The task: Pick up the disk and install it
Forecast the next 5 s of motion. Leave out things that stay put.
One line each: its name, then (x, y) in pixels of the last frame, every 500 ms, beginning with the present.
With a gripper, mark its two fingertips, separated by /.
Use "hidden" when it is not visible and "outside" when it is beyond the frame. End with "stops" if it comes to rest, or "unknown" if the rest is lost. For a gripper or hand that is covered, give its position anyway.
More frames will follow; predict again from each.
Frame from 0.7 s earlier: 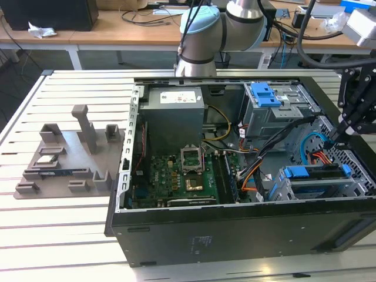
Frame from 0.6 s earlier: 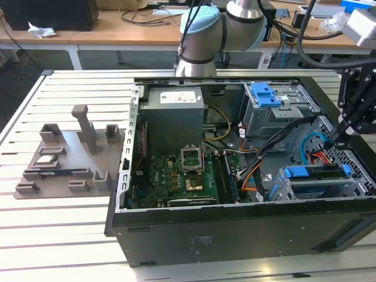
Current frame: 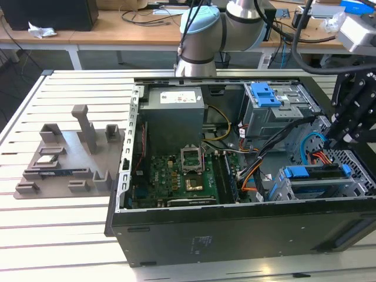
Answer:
blue SATA cable: (312, 144) (310, 147) (309, 150) stops
gripper: (332, 137)/(338, 147) (329, 154)/(331, 157) (327, 156)/(329, 159) (326, 159)/(327, 161) (324, 160)/(326, 163) (323, 161)/(325, 164) (320, 162)/(322, 165) (323, 161)/(324, 163) (324, 161)/(326, 164) (323, 161)/(324, 164) (321, 163)/(323, 166)

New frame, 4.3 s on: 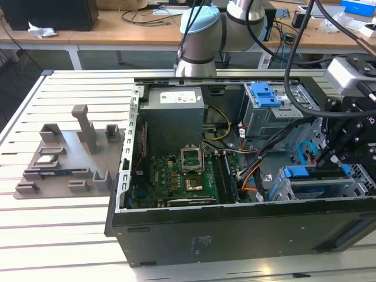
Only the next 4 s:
gripper: (323, 161)/(325, 164) (322, 162)/(324, 165) (321, 163)/(323, 166) (320, 161)/(324, 168) (328, 154)/(328, 154) (334, 146)/(334, 146) (335, 144)/(335, 144) (337, 141)/(337, 141) (341, 136)/(341, 136)

